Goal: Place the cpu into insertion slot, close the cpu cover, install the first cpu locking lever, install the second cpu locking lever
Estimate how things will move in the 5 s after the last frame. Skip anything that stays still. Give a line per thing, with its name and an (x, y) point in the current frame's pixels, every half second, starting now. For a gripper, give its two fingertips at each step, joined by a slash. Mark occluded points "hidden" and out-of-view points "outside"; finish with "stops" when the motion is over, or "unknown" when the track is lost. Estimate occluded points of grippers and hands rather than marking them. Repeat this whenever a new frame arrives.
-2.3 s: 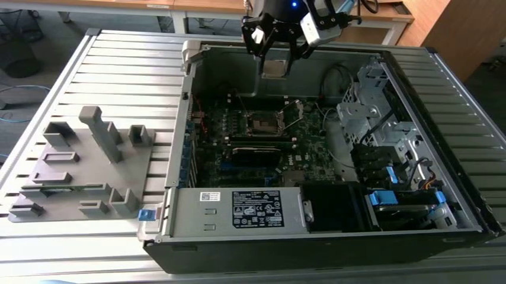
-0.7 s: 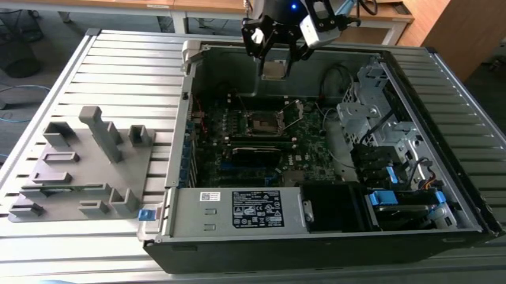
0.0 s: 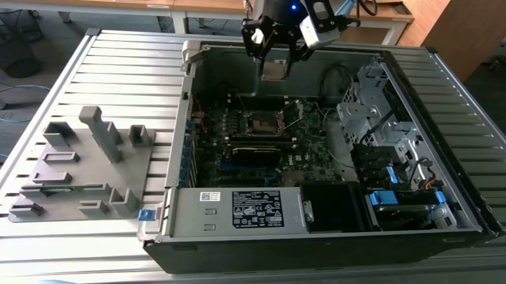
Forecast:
silver CPU chip: (274, 71) (274, 72) (274, 72) (274, 72) (273, 74) (272, 77) (272, 80) (271, 83) stops
gripper: (285, 74)/(263, 74) (285, 75)/(263, 74) (285, 75)/(263, 74) (285, 75)/(263, 74) (285, 77)/(263, 76) (284, 80)/(263, 79) (283, 83)/(262, 82) (283, 86)/(262, 85) stops

